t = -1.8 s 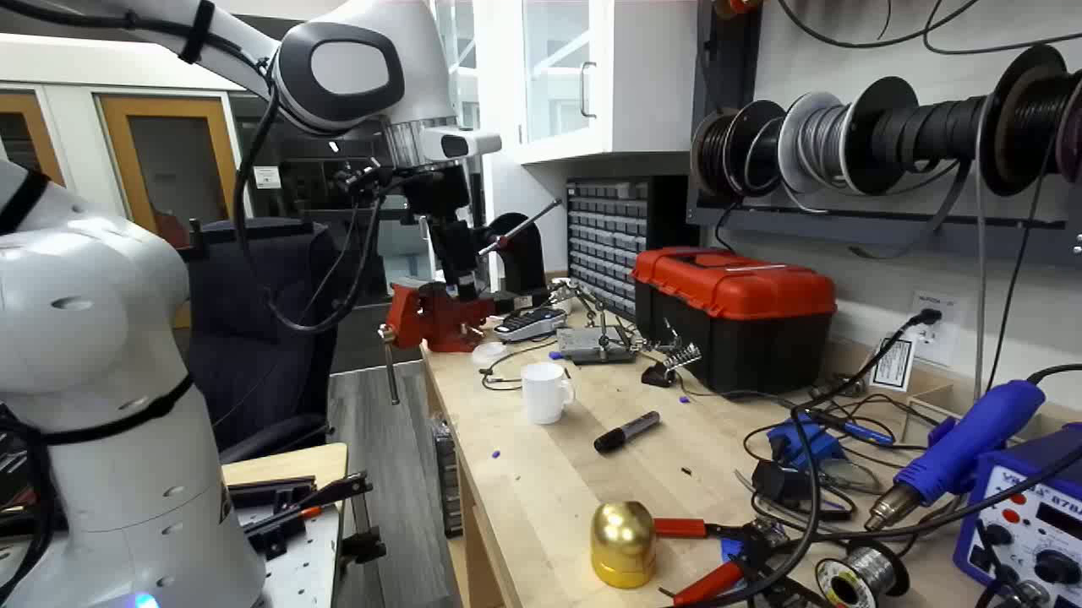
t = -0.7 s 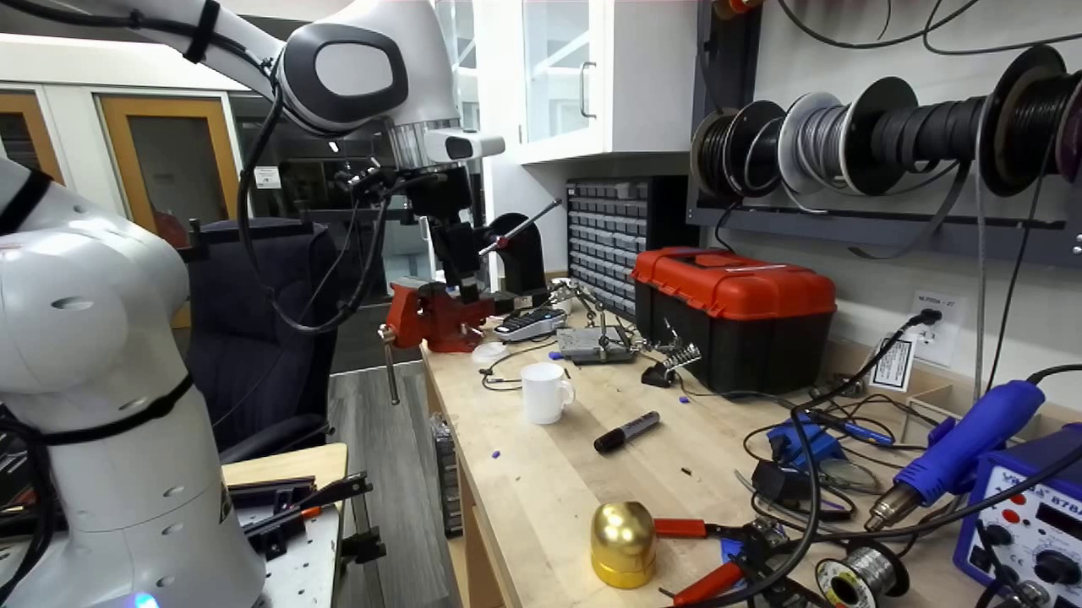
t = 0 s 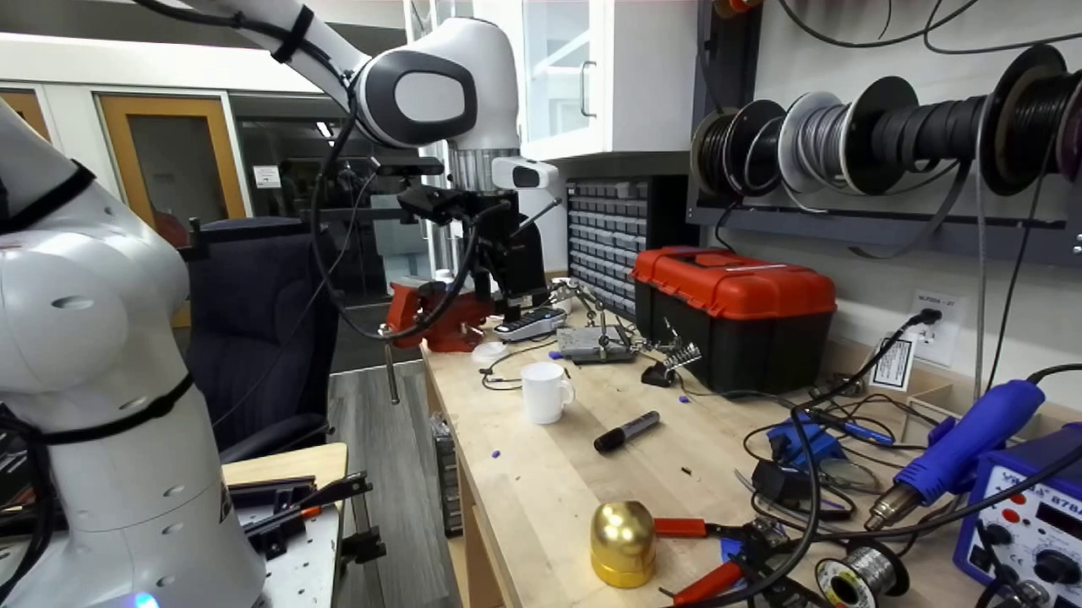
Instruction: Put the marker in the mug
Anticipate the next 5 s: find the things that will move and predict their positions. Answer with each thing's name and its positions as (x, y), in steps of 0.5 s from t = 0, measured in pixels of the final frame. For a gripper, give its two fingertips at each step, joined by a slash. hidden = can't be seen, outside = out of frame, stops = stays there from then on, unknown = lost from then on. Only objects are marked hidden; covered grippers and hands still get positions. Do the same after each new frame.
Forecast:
gripper: (512, 320)/(485, 302) (548, 325)/(514, 310) (591, 331)/(552, 318) (592, 333)/(553, 320) (606, 336)/(560, 328) (627, 360)/(580, 350) (642, 387)/(595, 374) (649, 406)/(602, 391) (645, 425)/(600, 408) (639, 429)/(596, 410) (634, 437)/(592, 416)

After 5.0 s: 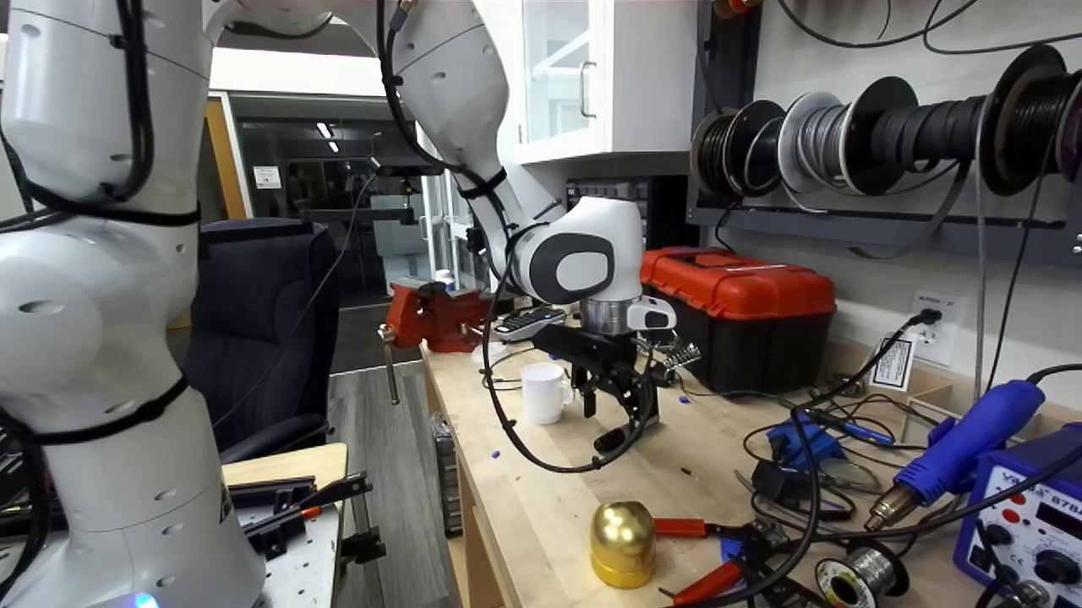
black and grey marker: (626, 432) (626, 432) (626, 432) (626, 429) (628, 418) (630, 407) (616, 388) (594, 364) (572, 344) (553, 324) (544, 318)
gripper: (634, 437)/(592, 416) (632, 439)/(591, 417) (627, 451)/(589, 429) (622, 447)/(604, 435) (619, 444)/(607, 436) (630, 428)/(617, 420) (623, 399)/(610, 392) (599, 378)/(586, 371) (570, 363)/(557, 356) (554, 334)/(540, 327) (544, 328)/(530, 321)

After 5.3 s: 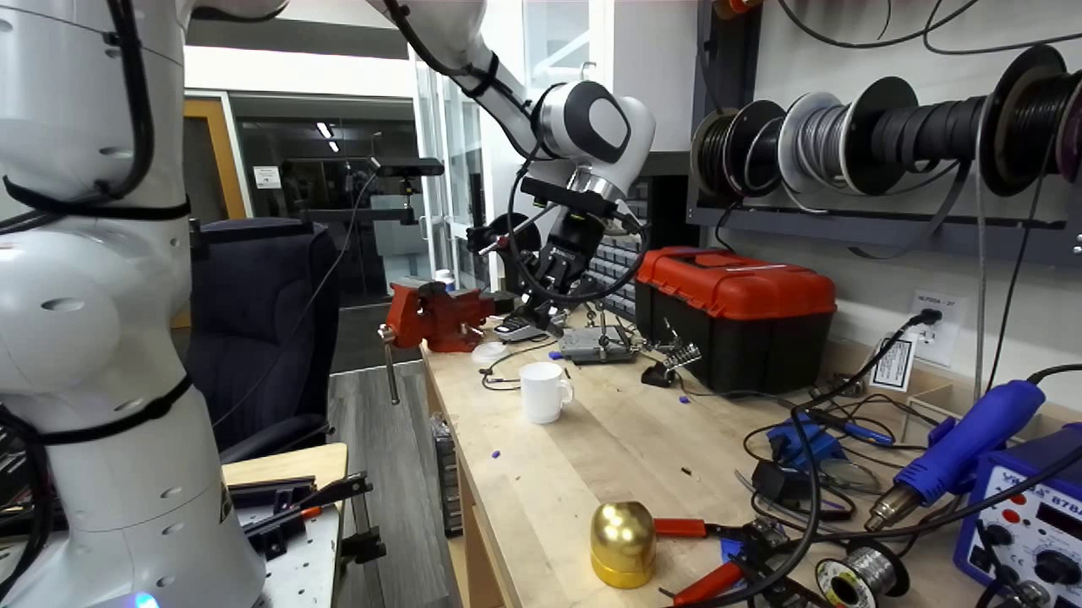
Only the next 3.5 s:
black and grey marker: (543, 321) (538, 325) (535, 335) (534, 345) (534, 354) (535, 363) (535, 371) (536, 378)
gripper: (540, 330)/(526, 323) (538, 328)/(523, 322) (535, 335)/(521, 328) (538, 348)/(524, 341) (538, 354)/(524, 347) (535, 356)/(520, 350) (534, 361)/(512, 350) (555, 352)/(512, 331)

